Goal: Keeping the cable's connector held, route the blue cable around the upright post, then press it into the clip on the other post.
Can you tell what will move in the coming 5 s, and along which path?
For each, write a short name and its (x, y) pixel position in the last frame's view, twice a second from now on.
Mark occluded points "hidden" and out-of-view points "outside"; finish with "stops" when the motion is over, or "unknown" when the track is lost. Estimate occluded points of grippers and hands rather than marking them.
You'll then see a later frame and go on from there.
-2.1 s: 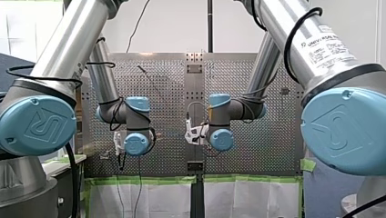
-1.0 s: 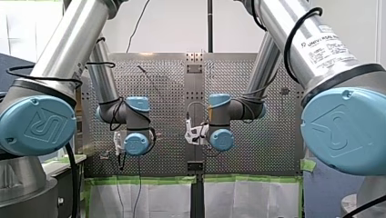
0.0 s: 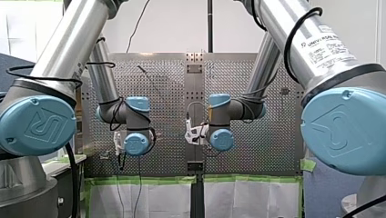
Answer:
robot's left gripper: (152, 133) (152, 133) (152, 133) (152, 133) (152, 133) (152, 133) (152, 133) (152, 133) (152, 133) (151, 133) (147, 143)
robot's right gripper: (207, 128) (207, 128) (207, 128) (207, 128) (207, 128) (207, 128) (207, 128) (207, 128) (207, 128) (207, 128) (208, 145)

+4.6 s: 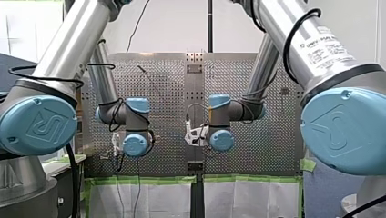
blue cable with connector: (140, 165) (139, 163) (138, 162) (137, 158) (137, 149) (137, 141) (135, 132) (128, 126) (123, 121) stops
robot's left gripper: (150, 136) (147, 143) (147, 139) (146, 129) (145, 111) (144, 89) (139, 64) (135, 42) (132, 46) (127, 52) (128, 62)
robot's right gripper: (207, 130) (209, 146) (208, 141) (199, 113) (195, 89) (194, 81) (193, 70) (189, 56) (187, 52) (185, 53) (185, 62)

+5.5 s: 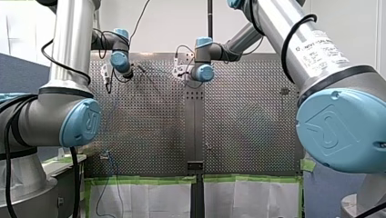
blue cable with connector: (122, 125) (123, 126) (133, 129) (136, 131) (140, 131) (142, 131) (144, 132) (146, 132) stops
robot's left gripper: (131, 74) (133, 78) (137, 85) stops
robot's right gripper: (186, 72) (186, 86) (189, 110) (192, 123) (200, 147) (205, 165) (213, 186) (223, 182) (230, 171) (229, 155) (230, 153)

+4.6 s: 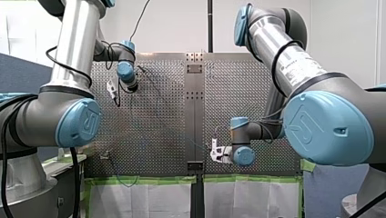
robot's left gripper: (135, 86) (135, 87) (134, 88) (131, 90) (130, 86) (130, 87) (133, 91) (132, 97) (137, 103) (136, 105) (134, 120)

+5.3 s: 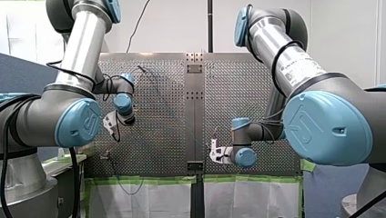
robot's left gripper: (131, 120) (132, 120) (134, 122) (134, 120) (134, 121) (134, 120) (133, 120) (133, 118) (132, 119) (131, 119) (131, 109)

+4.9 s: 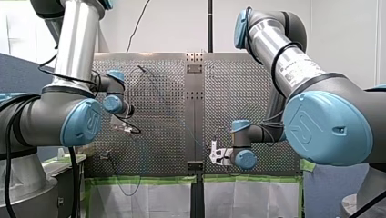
robot's left gripper: (131, 110) (130, 110) (131, 109) (132, 107) (131, 99) (130, 82) (130, 66) (133, 60) (136, 52) (138, 49) (141, 47)

